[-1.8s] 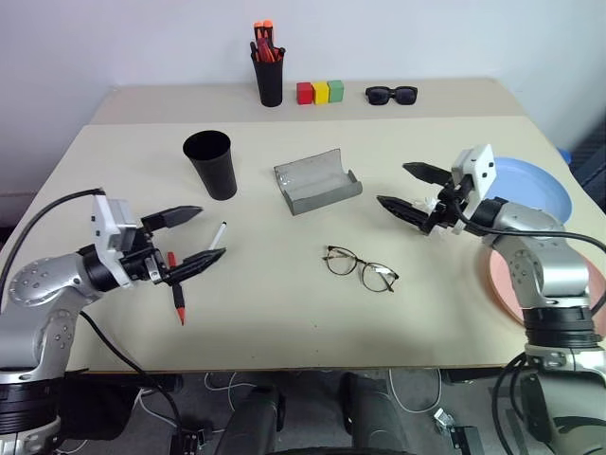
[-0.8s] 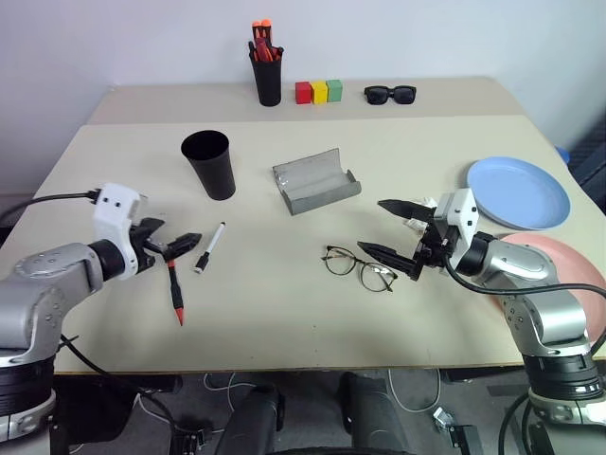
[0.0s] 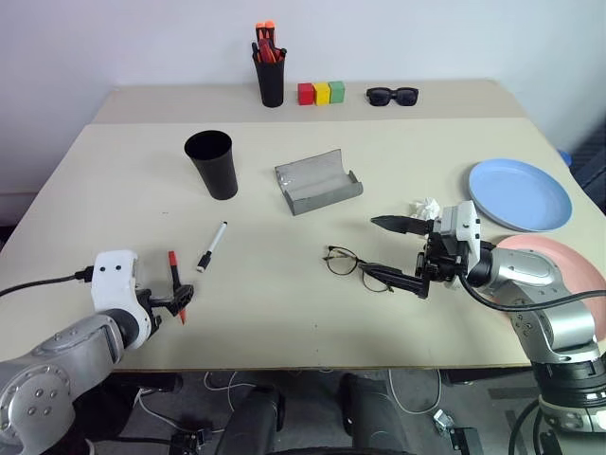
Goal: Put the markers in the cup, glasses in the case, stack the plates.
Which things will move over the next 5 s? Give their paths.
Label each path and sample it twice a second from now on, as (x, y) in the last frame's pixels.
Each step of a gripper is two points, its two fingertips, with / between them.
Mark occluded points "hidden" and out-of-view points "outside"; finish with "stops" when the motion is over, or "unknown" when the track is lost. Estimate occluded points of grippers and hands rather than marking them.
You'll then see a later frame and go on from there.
red and black pen: (176, 287) (176, 287) (179, 286) (148, 191) (149, 94) (177, 81) hidden (207, 175) (210, 174) stops
white marker with black cap: (212, 246) (212, 246) (212, 246) (212, 246) (212, 246) (212, 246) (212, 246) (212, 246) (212, 246) (214, 247) (218, 225)
left gripper: (163, 298)/(192, 288) (171, 297)/(198, 286) (177, 295)/(192, 290) (149, 208)/(158, 207) (150, 116)/(160, 116) (180, 103)/(188, 104) (183, 109)/(210, 112) (177, 162)/(217, 173) (182, 230)/(220, 242) (196, 255)/(219, 260) (210, 237)/(218, 238)
right gripper: (370, 220)/(358, 264) (354, 231)/(345, 281) (349, 235)/(340, 285) (351, 224)/(339, 274) (362, 195)/(345, 241) (370, 179)/(350, 221) (369, 180)/(349, 222) (368, 193)/(350, 235) (363, 204)/(347, 247) (361, 205)/(345, 248) (365, 200)/(346, 243)

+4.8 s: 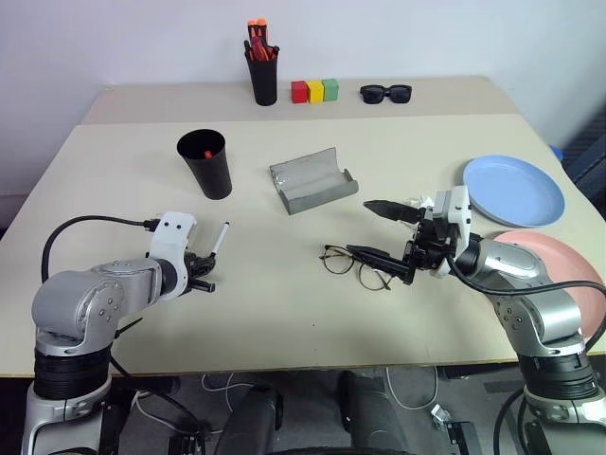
white marker with black cap: (216, 247) (203, 181) (179, 107) (167, 80) (175, 102) (207, 159) hidden hidden hidden hidden hidden
gray glasses case: (315, 183) (315, 183) (315, 183) (315, 183) (315, 183) (315, 183) (315, 183) (315, 183) (312, 186) (307, 198) (287, 218)
left gripper: (207, 258)/(215, 260) (199, 197)/(207, 198) (180, 131)/(188, 131) (171, 107)/(180, 106) (171, 116)/(184, 116) (159, 113)/(203, 118) (234, 85)/(266, 108) (304, 167)/(333, 186) (314, 197)/(330, 210) (307, 210)/(313, 217) (276, 233)/(282, 241)
right gripper: (363, 204)/(346, 246) (367, 191)/(347, 233) (372, 176)/(349, 215) (378, 168)/(353, 205) (378, 169)/(354, 206) (376, 172)/(351, 209) stops

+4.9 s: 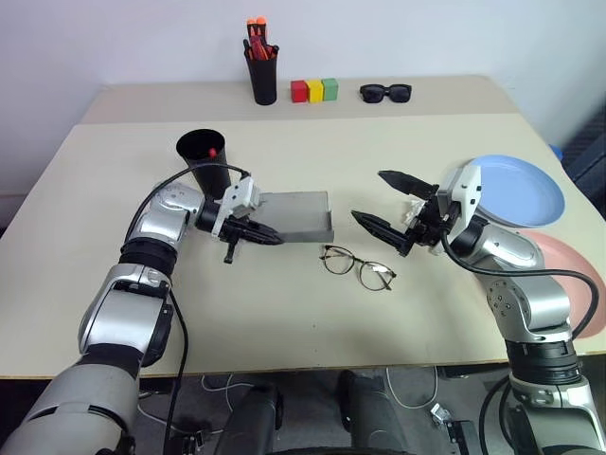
gray glasses case: (290, 218) (278, 219) (277, 220) (277, 220) (277, 220) (277, 220) (277, 220) (277, 220) (277, 220) (275, 221) (271, 223)
thin-framed eyeglasses: (360, 268) (357, 270) (357, 270) (357, 270) (357, 270) (360, 269) (365, 267) (319, 239) (272, 211) (271, 215) (274, 221)
left gripper: (278, 233)/(284, 241) (269, 234)/(275, 242) (276, 210)/(271, 247) (254, 215)/(256, 257) (237, 230)/(244, 277) (238, 234)/(245, 281) (241, 233)/(249, 281) (235, 229)/(246, 275) (229, 225)/(244, 269) (229, 223)/(245, 266) (228, 220)/(245, 262)
right gripper: (377, 173)/(350, 211) (378, 173)/(351, 211) (372, 183)/(348, 224) (365, 217)/(351, 251) (360, 242)/(355, 267) (361, 251)/(360, 266) (363, 256)/(364, 260) (317, 228)/(318, 232) (271, 201)/(273, 205) (270, 207)/(271, 211) (273, 213)/(274, 217)

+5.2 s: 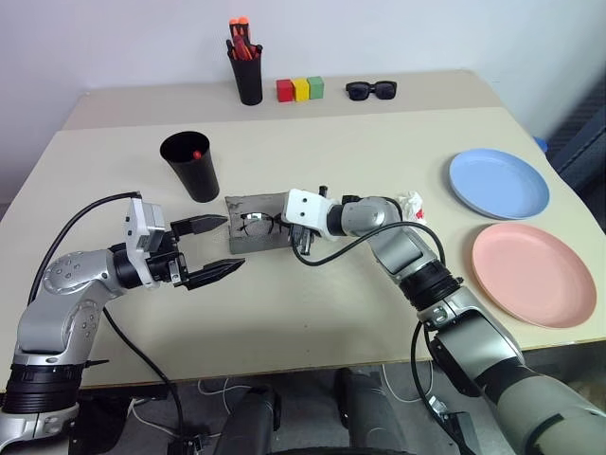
gray glasses case: (270, 224) (270, 224) (272, 223) (276, 222) (278, 225) (282, 236) (283, 250) (283, 258) stops
thin-framed eyeglasses: (276, 223) (274, 227) (276, 230) (279, 229) (281, 233) (283, 243) (283, 249) hidden hidden hidden hidden
pink plate: (535, 276) (535, 276) (538, 278) (544, 281) (544, 281) (544, 281) (544, 281) (544, 281) (544, 281) (547, 280) (557, 278)
left gripper: (228, 219)/(245, 260) (223, 206)/(244, 244) (240, 186)/(257, 210) (272, 160)/(278, 163) (274, 173)/(281, 177) (283, 192)/(288, 197) (289, 215)/(294, 220) (286, 215)/(296, 224) (283, 183)/(298, 209) (290, 174)/(302, 214) (299, 170)/(309, 210)
right gripper: (275, 215)/(276, 220) (289, 172)/(277, 203) (308, 169)/(291, 211) (329, 195)/(312, 236) (315, 203)/(298, 243) (312, 197)/(293, 236) (317, 195)/(298, 235) (344, 192)/(325, 231) (425, 209)/(398, 241) (504, 257)/(477, 276) (521, 278)/(507, 288)

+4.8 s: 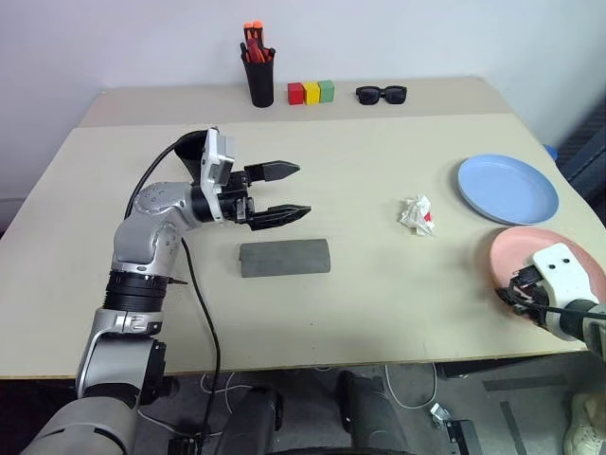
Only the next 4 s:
pink plate: (551, 280) (566, 276) (580, 156) (507, 175) (513, 180) (514, 180) (512, 180) (509, 180) (506, 179)
crumpled white paper: (417, 214) (417, 214) (417, 214) (417, 214) (417, 214) (424, 193) (462, 164) (470, 169) (478, 173)
left gripper: (301, 168)/(312, 209) (295, 173)/(304, 213) (288, 169)/(299, 210) (274, 173)/(288, 214) (271, 176)/(285, 217) (272, 177)/(287, 217) (266, 180)/(282, 219) (255, 186)/(273, 224) (244, 192)/(264, 229)
right gripper: (512, 278)/(496, 290) (534, 279)/(524, 285) (554, 180)/(543, 188) (476, 193)/(458, 207) (434, 188)/(406, 207) (439, 188)/(420, 198) (446, 162)/(435, 182) (417, 166)/(406, 196) (387, 171)/(378, 210)

